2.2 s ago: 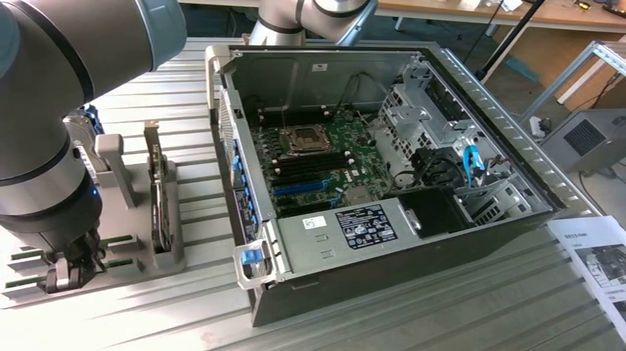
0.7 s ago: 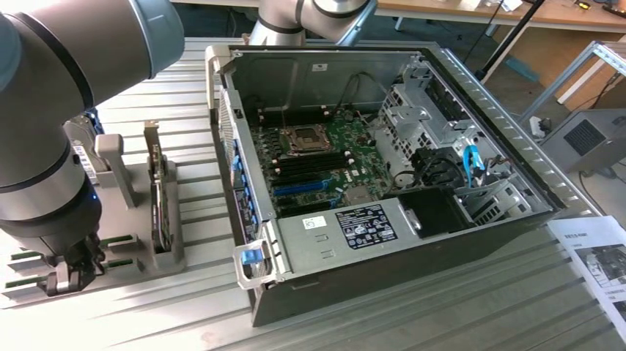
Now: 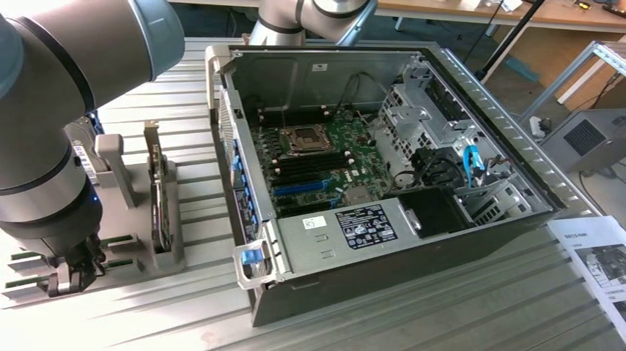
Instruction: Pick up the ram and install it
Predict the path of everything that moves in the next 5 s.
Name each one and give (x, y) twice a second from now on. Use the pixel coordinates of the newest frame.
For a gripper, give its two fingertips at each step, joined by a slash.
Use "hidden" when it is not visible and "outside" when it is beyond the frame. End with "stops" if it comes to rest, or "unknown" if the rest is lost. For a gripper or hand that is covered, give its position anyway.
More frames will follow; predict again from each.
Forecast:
gripper: (98, 268)/(97, 279) (98, 268)/(97, 279) (98, 267)/(97, 278) (98, 267)/(97, 278) (97, 270)/(97, 275) (97, 272)/(97, 273) (97, 272)/(97, 273) (97, 271)/(97, 272) (95, 269)/(95, 270) (92, 266)/(92, 267) (90, 263)/(90, 264)

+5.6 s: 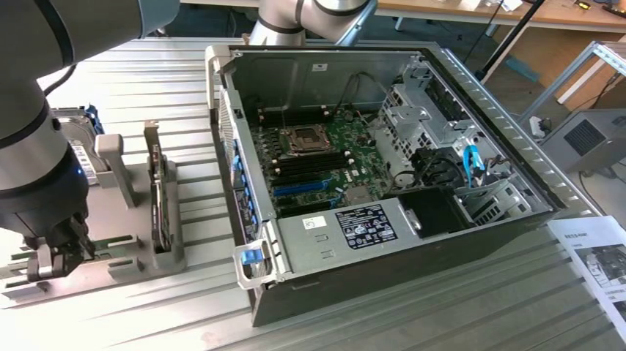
green RAM stick: (59, 263) (56, 260) (53, 257) (50, 254) (47, 252) (44, 249) (41, 245) (38, 242) (34, 239) (31, 236) (28, 233)
gripper: (87, 259)/(87, 260) (84, 255)/(84, 257) (81, 252)/(81, 253) (79, 249)/(79, 251) (77, 246)/(77, 247) (74, 242)/(73, 244) (71, 239)/(71, 240) (68, 235)/(68, 237) (65, 231)/(65, 233) (62, 228)/(62, 230) (59, 224)/(59, 226)

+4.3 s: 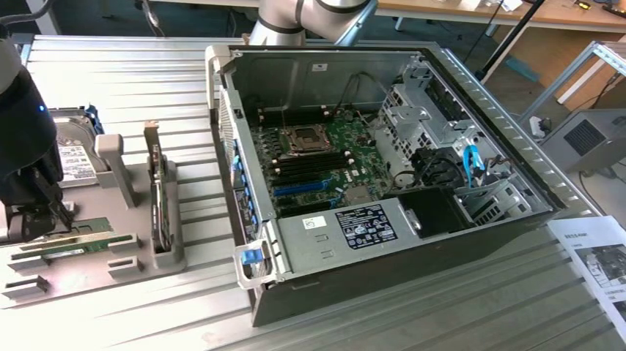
green RAM stick: (32, 237) (30, 234) (27, 231) (23, 228) (20, 224) (17, 219) (13, 215) (11, 212) (10, 211) (13, 210) (21, 209)
gripper: (63, 229)/(63, 231) (60, 226)/(60, 227) (58, 222)/(57, 224) (55, 219)/(55, 221) (52, 215)/(51, 216) (48, 210)/(48, 212) (45, 207)/(45, 208) (41, 202)/(41, 204) (40, 201)/(40, 202) (42, 200)/(42, 202) (46, 200)/(46, 201)

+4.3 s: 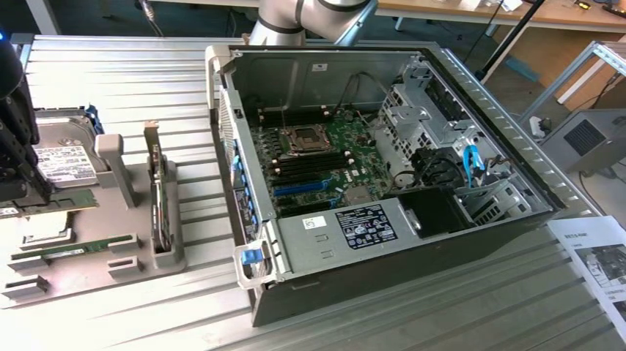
green RAM stick: (10, 211) (18, 209) (25, 208) (33, 207) (41, 206) (51, 204) (61, 202) (71, 200) (78, 199) (86, 197) (95, 196)
gripper: (41, 200)/(40, 202) (44, 200)/(44, 202) (50, 199)/(50, 201) (61, 198)/(61, 199) (70, 196)/(70, 198) (83, 195)/(83, 196) (92, 193)/(92, 195) (102, 192)/(102, 193) (111, 190)/(111, 192) (121, 189)/(121, 191) (132, 188)/(132, 189)

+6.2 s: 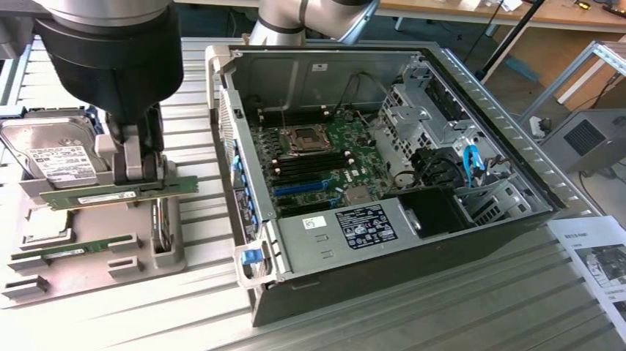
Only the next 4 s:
green RAM stick: (120, 193) (131, 192) (142, 190) (154, 189) (169, 187) (181, 185) (192, 184) (202, 183) (212, 181)
gripper: (154, 184)/(154, 186) (164, 183)/(164, 185) (174, 182)/(174, 183) (184, 180)/(184, 182) (197, 178)/(198, 180) (210, 177)/(211, 178) (220, 175)/(221, 176) (230, 174)/(230, 175) (239, 172)/(240, 174)

